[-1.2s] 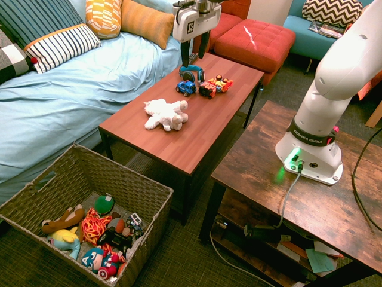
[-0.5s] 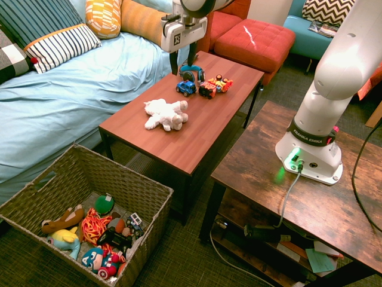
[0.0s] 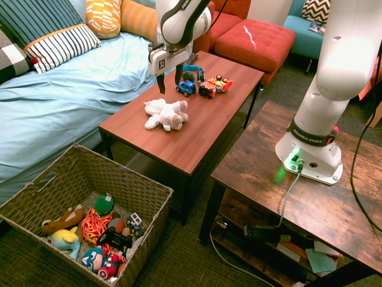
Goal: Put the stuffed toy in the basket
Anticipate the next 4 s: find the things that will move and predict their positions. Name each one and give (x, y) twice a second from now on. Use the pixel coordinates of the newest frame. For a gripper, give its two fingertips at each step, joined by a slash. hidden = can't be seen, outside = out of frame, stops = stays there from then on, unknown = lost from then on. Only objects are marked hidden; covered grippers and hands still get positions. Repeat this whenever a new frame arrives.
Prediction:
white stuffed toy: (167, 114) (167, 114) (167, 114) (167, 114) (157, 121) (140, 133) (122, 145) (118, 167) (118, 191)
gripper: (176, 85)/(163, 93) (172, 98)/(160, 107) (167, 104)/(155, 113) (168, 107)/(156, 116) (166, 109)/(160, 114) (156, 106)/(154, 107) (121, 123)/(119, 125) (110, 174)/(108, 177) (111, 184)/(109, 187)

